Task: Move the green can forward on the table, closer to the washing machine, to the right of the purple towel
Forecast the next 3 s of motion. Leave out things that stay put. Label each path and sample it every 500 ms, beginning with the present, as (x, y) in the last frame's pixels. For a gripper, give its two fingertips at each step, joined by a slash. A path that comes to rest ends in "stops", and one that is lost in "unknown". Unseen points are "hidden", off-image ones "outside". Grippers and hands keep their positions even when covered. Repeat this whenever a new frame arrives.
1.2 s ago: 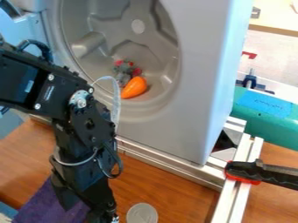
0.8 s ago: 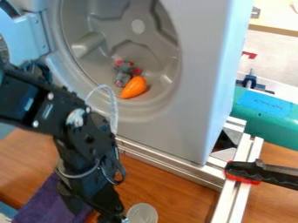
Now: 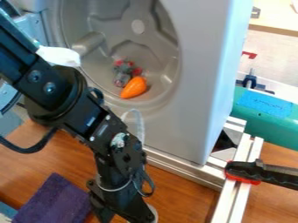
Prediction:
green can: (142, 221) (142, 221) (155, 215) (155, 205) (155, 194) stops
black robot gripper: (105, 221)/(135, 221) outside (134, 219)/(168, 221) (134, 203)/(166, 213) (131, 184)/(159, 201) (108, 180)/(136, 200) (67, 180)/(95, 204)

